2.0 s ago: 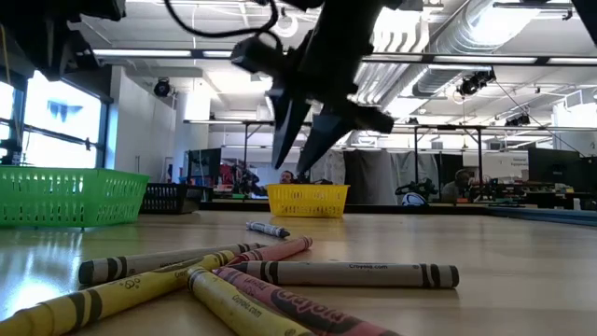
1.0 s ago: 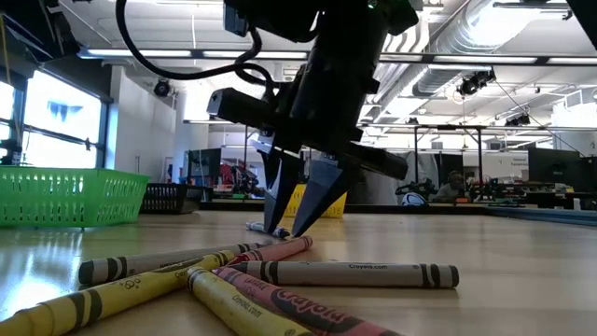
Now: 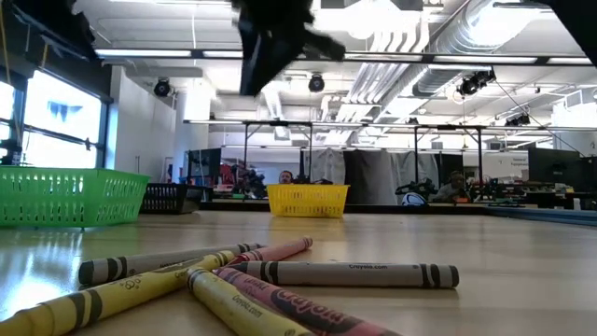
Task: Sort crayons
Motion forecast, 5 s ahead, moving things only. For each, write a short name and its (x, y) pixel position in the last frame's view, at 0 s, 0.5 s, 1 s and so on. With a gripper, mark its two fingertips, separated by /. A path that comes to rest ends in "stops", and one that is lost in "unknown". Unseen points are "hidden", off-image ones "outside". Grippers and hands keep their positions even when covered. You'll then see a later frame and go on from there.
blue-gray crayon: (247, 89) (235, 14) (229, 3) (225, 2) hidden (219, 5) (181, 47) (61, 142) hidden hidden hidden
robot's left gripper: (98, 60)/(95, 54) (176, 16)/(172, 8) (213, 21)/(209, 4) (225, 9)/outside (229, 18)/outside (229, 5)/outside (207, 58)/(207, 57) (76, 150)/(76, 147) (81, 128)/(78, 117) (134, 60)/(130, 48) (135, 59)/(131, 47)
robot's right gripper: (251, 103)/(252, 103) (245, 24)/(246, 25) (240, 10)/(241, 10) (229, 3)/(231, 4) outside (221, 1)/(222, 2) (226, 12)/(244, 24) (234, 26)/(253, 37) (257, 53)/(275, 63) (272, 145)/(307, 158) (307, 211)/(347, 228)

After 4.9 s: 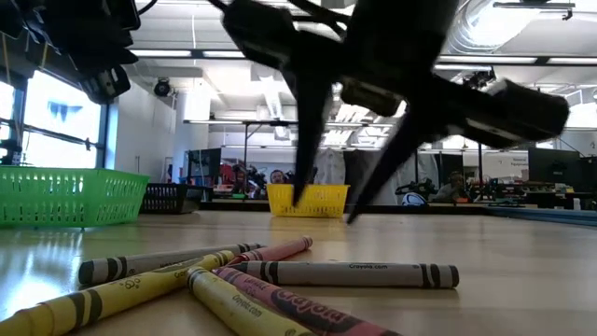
red crayon: (270, 253) (270, 253) (274, 253) (289, 253) (313, 259) (385, 260) (307, 170) (279, 98) (255, 40) (248, 35) (241, 28)
gray crayon: (343, 274) (343, 274) (343, 274) (344, 275) (347, 276) (401, 290) stops
red crayon: (303, 308) (303, 308) (303, 308) (305, 309) (313, 313) (288, 311) stops
yellow crayon: (243, 309) (243, 309) (243, 309) (238, 309) (213, 311) stops
robot's left gripper: (135, 59)/(131, 47) (136, 54)/(133, 42) (137, 55)/(133, 44) (147, 61)/(143, 51) (148, 62)/(144, 52) (149, 62)/(145, 52) (152, 63)/(149, 53) (199, 21)/(196, 10) (239, 26)/(238, 2) (249, 35)/(249, 10) (251, 32)/(252, 8)
robot's right gripper: (297, 203)/(337, 220) (267, 229)/(304, 247) (311, 251)/(333, 256) (312, 254)/(335, 259) (316, 264)/(344, 271) (381, 267)/(386, 267) (306, 175)/(308, 176) (292, 64)/(293, 65) (256, 39)/(257, 39) (246, 36)/(247, 37) (241, 30)/(242, 31)

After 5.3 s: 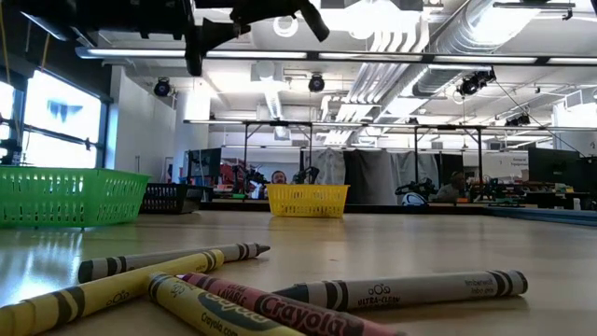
red crayon: (237, 23) (237, 26) (207, 101) (171, 159) hidden hidden hidden hidden hidden hidden hidden
robot's left gripper: (252, 27)/(252, 5) (252, 17)/(252, 15) (223, 93)/(223, 93) (181, 154)/(183, 154) (188, 163)/(192, 162) (221, 126)/(223, 114) outside outside outside outside outside
robot's right gripper: (236, 21)/(237, 22) (236, 21)/(238, 24) (266, 2)/(278, 18) (280, 10)/(292, 24) (293, 23)/(304, 35) (332, 52)/(344, 60) (333, 53)/(345, 61) (333, 51)/(346, 60) (354, 61)/(363, 68) (362, 71)/(367, 75) (361, 79)/(366, 82)

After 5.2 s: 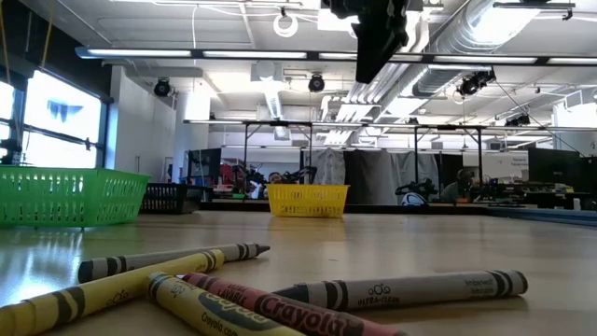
yellow crayon: hidden hidden hidden hidden hidden (129, 127) (241, 134) hidden hidden hidden hidden
robot's left gripper: outside outside outside outside outside (190, 97)/(190, 96) (283, 91)/(283, 91) (298, 148)/(298, 148) (299, 154)/(303, 152) (325, 80)/(323, 65) outside
robot's right gripper: (361, 82)/(366, 84) (360, 82)/(364, 85) (360, 82)/(364, 85) (359, 82)/(364, 84) (359, 82)/(363, 84) (380, 65)/(384, 67) (383, 70)/(389, 72) (369, 64)/(376, 66) (370, 65)/(378, 67) (394, 69)/(401, 71) (378, 53)/(384, 57)

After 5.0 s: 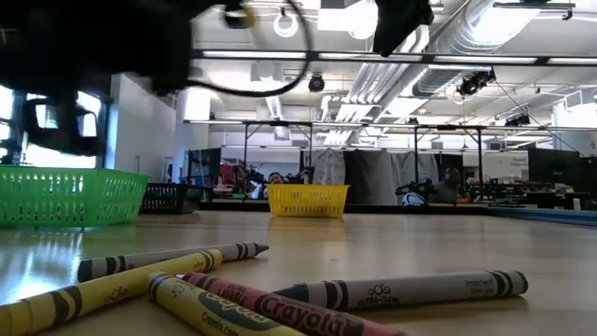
gray crayon: hidden hidden hidden hidden hidden hidden hidden hidden (96, 50) (117, 118) (110, 154)
robot's left gripper: outside outside outside outside outside outside outside outside (109, 53)/(109, 53) (121, 118)/(121, 118) (112, 159)/(112, 159)
robot's right gripper: (378, 53)/(384, 57) (367, 85)/(374, 89) (372, 91)/(379, 97) (378, 90)/(381, 95) (375, 91)/(375, 95) (370, 91)/(370, 94) (369, 90)/(369, 94) (374, 86)/(372, 90) (375, 23)/(375, 31) (391, 1)/(391, 8) (393, 5)/(395, 12)

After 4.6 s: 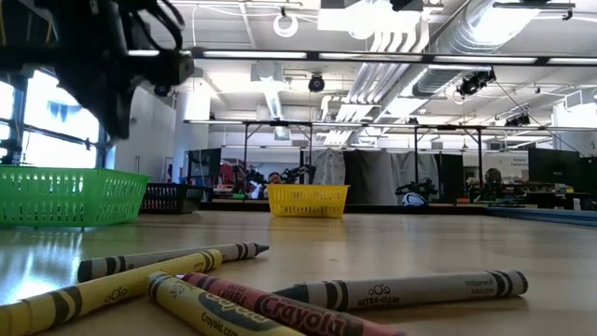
gray crayon: (401, 290) (401, 290) (401, 290) (401, 290) (401, 290) (401, 290) (401, 290) (401, 290) (401, 290) (399, 275) (426, 231)
gray crayon: (119, 133) (108, 159) hidden hidden hidden hidden hidden hidden hidden hidden hidden
robot's left gripper: (122, 133)/(122, 133) (104, 161)/(105, 161) (97, 148)/(112, 150) outside outside outside outside outside outside outside outside
robot's right gripper: (394, 4)/(394, 11) (395, 7)/(397, 13) outside/(411, 10) outside (422, 71)/(419, 80) (336, 98)/(337, 113) (450, 99)/(408, 145) (393, 184)/(347, 194) (386, 298)/(348, 280) (433, 304)/(426, 301) (420, 191)/(419, 191)

